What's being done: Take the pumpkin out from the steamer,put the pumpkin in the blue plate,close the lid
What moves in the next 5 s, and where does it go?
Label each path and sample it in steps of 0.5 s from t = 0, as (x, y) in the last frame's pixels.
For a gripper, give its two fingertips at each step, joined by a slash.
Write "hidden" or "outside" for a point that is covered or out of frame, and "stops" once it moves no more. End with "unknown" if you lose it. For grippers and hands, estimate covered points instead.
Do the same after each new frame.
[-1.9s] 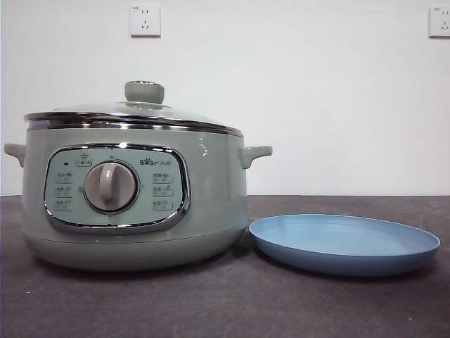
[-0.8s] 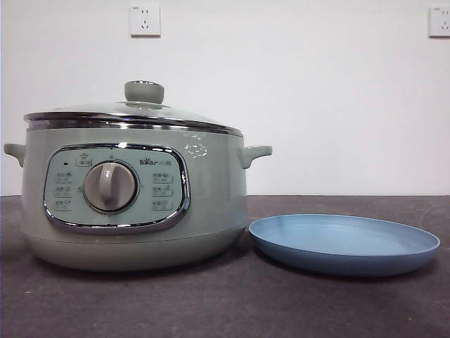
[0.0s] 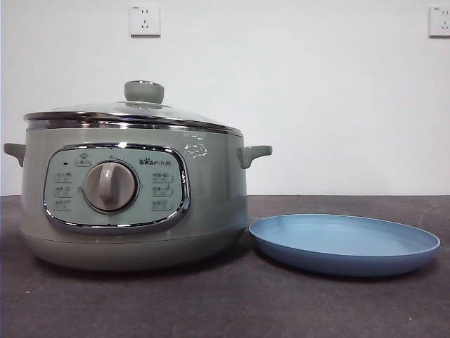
glass lid with knob: (135, 113) (135, 113) (135, 113) (135, 113) (135, 113) (135, 111) (122, 60) hidden hidden hidden hidden
left gripper: outside (64, 7)/(98, 0) (102, 35)/(142, 8) (124, 90)/(169, 74) (130, 99)/(165, 93) (132, 96)/(161, 93) (119, 38)/(147, 35) outside outside outside outside
right gripper: outside (415, 0)/(444, 13) outside outside outside outside (411, 0)/(442, 18) (298, 0)/(337, 54) (152, 15)/(218, 66) (111, 146)/(181, 156) (115, 120)/(181, 118)

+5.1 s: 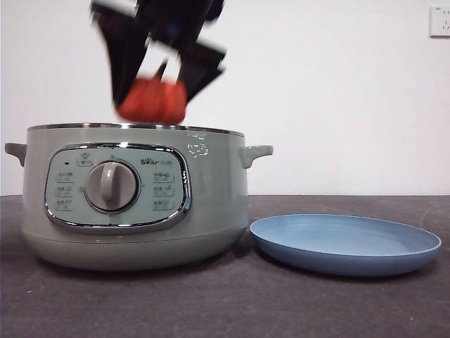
glass lid with knob: hidden hidden hidden hidden (105, 0) (103, 53) (114, 81) (131, 111) (138, 114) stops
small orange pumpkin: (152, 99) hidden (371, 120) (352, 185) (340, 223) stops
left gripper: outside outside outside outside outside (101, 51)/(132, 48) (112, 61)/(143, 56) (129, 96)/(159, 92) (134, 101)/(165, 96) (119, 89)/(153, 80) (93, 70)/(134, 51)
right gripper: (118, 106)/(183, 103) outside (331, 128)/(406, 124) (316, 193)/(386, 185) (302, 223)/(375, 217) (311, 89)/(384, 104) (341, 0)/(408, 4) outside outside (377, 0)/(427, 7) (397, 0)/(437, 18)

